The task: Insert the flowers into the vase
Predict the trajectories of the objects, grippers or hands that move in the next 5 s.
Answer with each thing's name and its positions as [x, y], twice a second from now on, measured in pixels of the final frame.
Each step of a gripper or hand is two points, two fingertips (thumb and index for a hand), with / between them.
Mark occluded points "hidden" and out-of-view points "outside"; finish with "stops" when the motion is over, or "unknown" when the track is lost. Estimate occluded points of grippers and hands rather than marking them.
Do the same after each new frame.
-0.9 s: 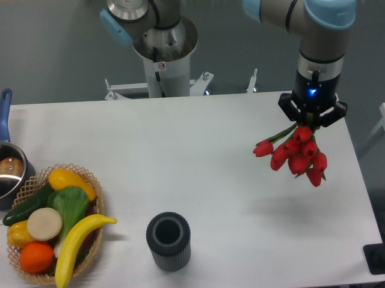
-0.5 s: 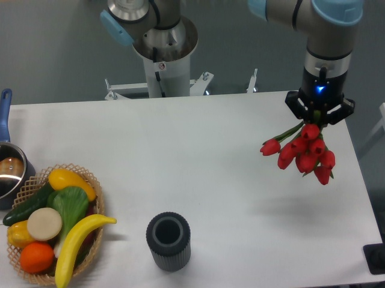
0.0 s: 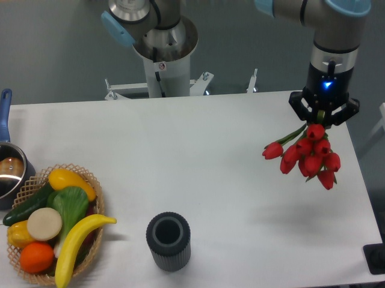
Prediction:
bouquet of red tulips: [307, 153] [307, 170] [260, 189] [218, 195] [183, 192] [157, 202] [151, 209] [151, 213] [152, 218] [154, 220] [158, 214]
gripper: [317, 134]/[317, 134] [315, 154]/[315, 154] [274, 189]/[274, 189] [225, 188]/[225, 188] [194, 189]/[194, 189] [168, 205]/[168, 205] [161, 213]/[161, 213] [162, 219]/[161, 217] [162, 224]/[160, 222] [166, 226]/[162, 220] [188, 234]/[164, 204]

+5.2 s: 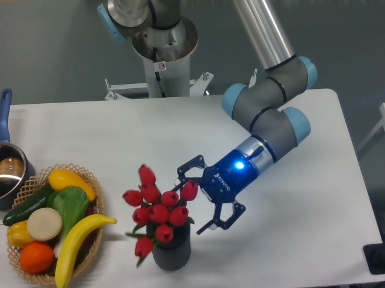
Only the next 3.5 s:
bouquet of red tulips: [159, 212] [167, 197] [162, 197] [157, 203] [151, 209] [149, 212] [147, 209] [123, 158]
dark grey ribbed vase: [168, 241] [167, 231] [167, 231] [167, 231] [167, 231] [167, 231] [165, 224] [144, 186]
human hand: outside outside outside outside outside outside [146, 244]/[189, 229] [128, 204]/[167, 196]
gripper: [195, 232]/[168, 198] [213, 220]/[183, 187] [208, 220]/[178, 188] [195, 226]/[166, 194] [199, 219]/[167, 189] [263, 202]/[223, 181] [323, 191]/[281, 180] [334, 180]/[297, 169]

